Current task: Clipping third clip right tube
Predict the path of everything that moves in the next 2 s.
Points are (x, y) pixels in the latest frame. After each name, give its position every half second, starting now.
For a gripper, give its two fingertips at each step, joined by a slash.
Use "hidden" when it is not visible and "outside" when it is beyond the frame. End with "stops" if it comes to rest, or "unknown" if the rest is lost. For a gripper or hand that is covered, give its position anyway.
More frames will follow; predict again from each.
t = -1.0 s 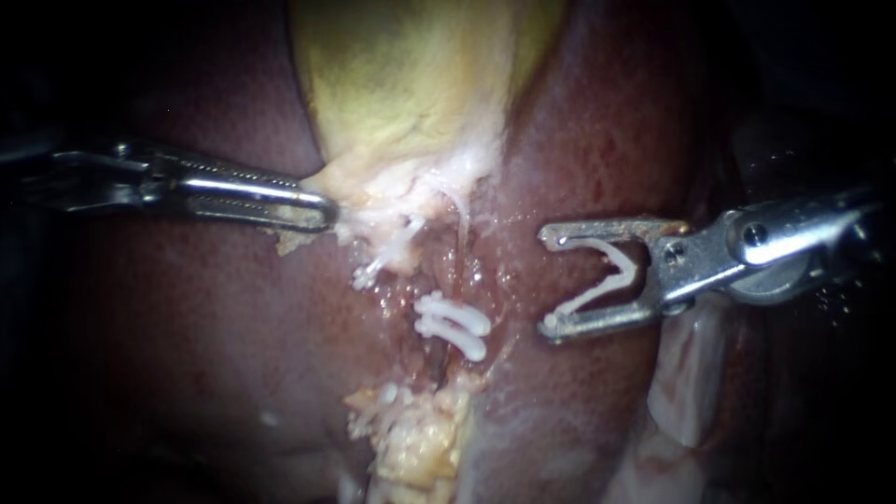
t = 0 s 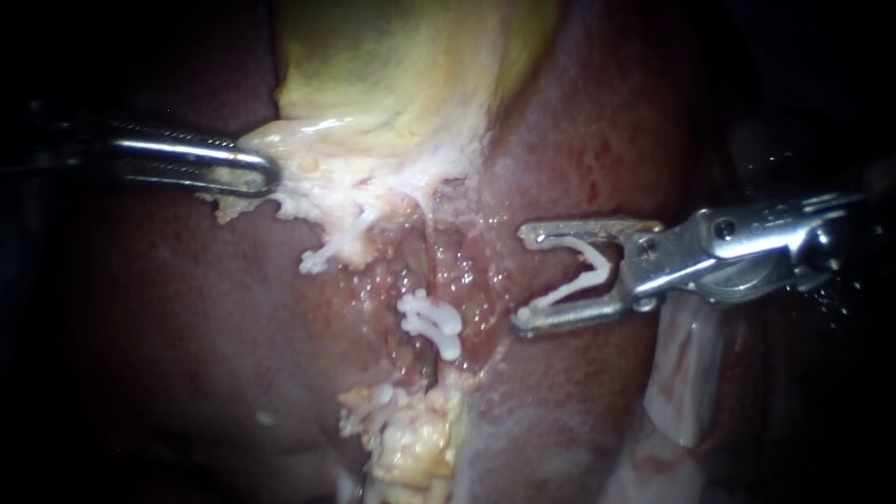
white surgical clip: (575, 270) (493, 273) (441, 267) (434, 278) (433, 249)
right gripper: (519, 232)/(514, 322) (448, 241)/(435, 316) (399, 240)/(386, 303) (382, 253)/(378, 315) (372, 224)/(375, 283)

